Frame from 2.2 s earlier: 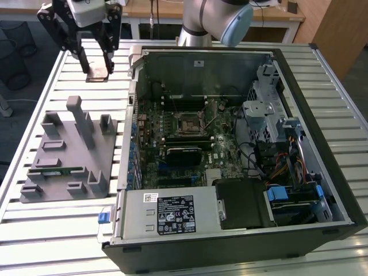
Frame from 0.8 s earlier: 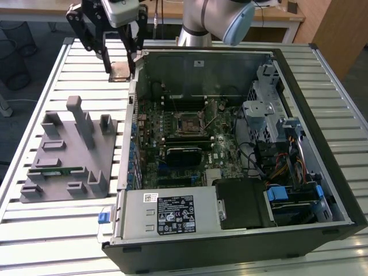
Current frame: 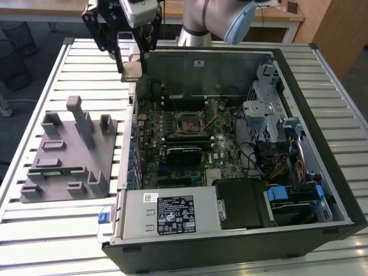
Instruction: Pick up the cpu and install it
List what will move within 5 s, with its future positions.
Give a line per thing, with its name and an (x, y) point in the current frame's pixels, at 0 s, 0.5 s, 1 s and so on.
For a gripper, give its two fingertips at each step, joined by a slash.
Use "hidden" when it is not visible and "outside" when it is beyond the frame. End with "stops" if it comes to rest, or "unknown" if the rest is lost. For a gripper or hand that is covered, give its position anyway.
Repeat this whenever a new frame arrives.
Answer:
square silver CPU chip: (132, 71) (140, 71) (147, 71) (155, 70) (163, 70) (169, 70) (175, 70) (178, 70) (182, 70) (186, 70) (189, 70)
black two-finger gripper: (121, 72)/(144, 71) (129, 72)/(152, 71) (136, 71)/(159, 71) (144, 71)/(167, 71) (152, 71)/(175, 71) (158, 70)/(181, 70) (164, 70)/(187, 70) (167, 70)/(190, 70) (171, 70)/(194, 70) (175, 70)/(197, 70) (178, 70)/(201, 70)

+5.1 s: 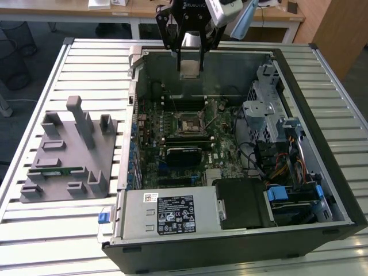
square silver CPU chip: (190, 70) (192, 70) (193, 70) (194, 70) (193, 71) (193, 72) (193, 73) (193, 74) (193, 75) stops
black two-finger gripper: (179, 70)/(201, 70) (181, 70)/(203, 70) (182, 71)/(204, 71) (183, 71)/(205, 71) (183, 71)/(205, 73) (183, 71)/(205, 75) (183, 71)/(204, 76) (183, 71)/(204, 78) (183, 71)/(204, 80) (184, 71)/(203, 81) (184, 72)/(203, 83)

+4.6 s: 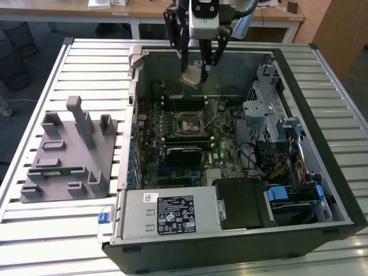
square silver CPU chip: (192, 76) (192, 78) (192, 79) (191, 81) (191, 82) (191, 84) (190, 85) (190, 87) (190, 88) stops
black two-finger gripper: (184, 71)/(203, 82) (184, 72)/(203, 84) (185, 73)/(202, 86) (185, 75)/(202, 87) (186, 76)/(201, 89) (187, 77)/(200, 91) (187, 78)/(200, 92) (188, 79)/(199, 94) (188, 80)/(198, 96) (189, 82)/(197, 98) (190, 83)/(197, 99)

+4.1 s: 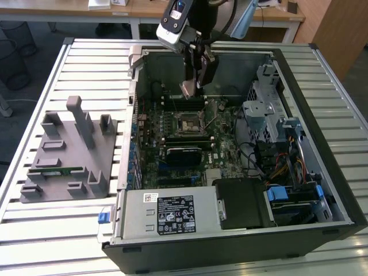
square silver CPU chip: (190, 89) (190, 90) (189, 91) (189, 93) (189, 94) (189, 97) (189, 99) (189, 101) (189, 103) (189, 105) (189, 107)
black two-finger gripper: (189, 81)/(198, 97) (189, 82)/(197, 98) (190, 83)/(196, 100) (190, 85)/(196, 101) (191, 86)/(195, 103) (191, 89)/(194, 105) (191, 91)/(194, 108) (192, 93)/(193, 110) (192, 95)/(193, 112) (192, 97)/(193, 113) (192, 99)/(193, 115)

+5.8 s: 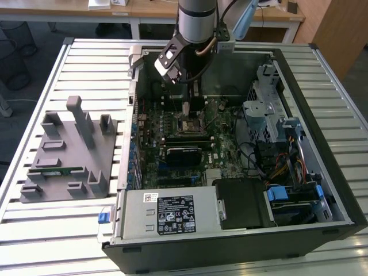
square silver CPU chip: (189, 109) (189, 111) (189, 113) (189, 115) (189, 116) (189, 117) (189, 119) stops
black two-finger gripper: (192, 101)/(193, 117) (192, 103)/(193, 119) (192, 105)/(192, 121) (192, 107)/(192, 122) (192, 108)/(192, 124) (192, 110)/(192, 125) (191, 111)/(191, 127) stops

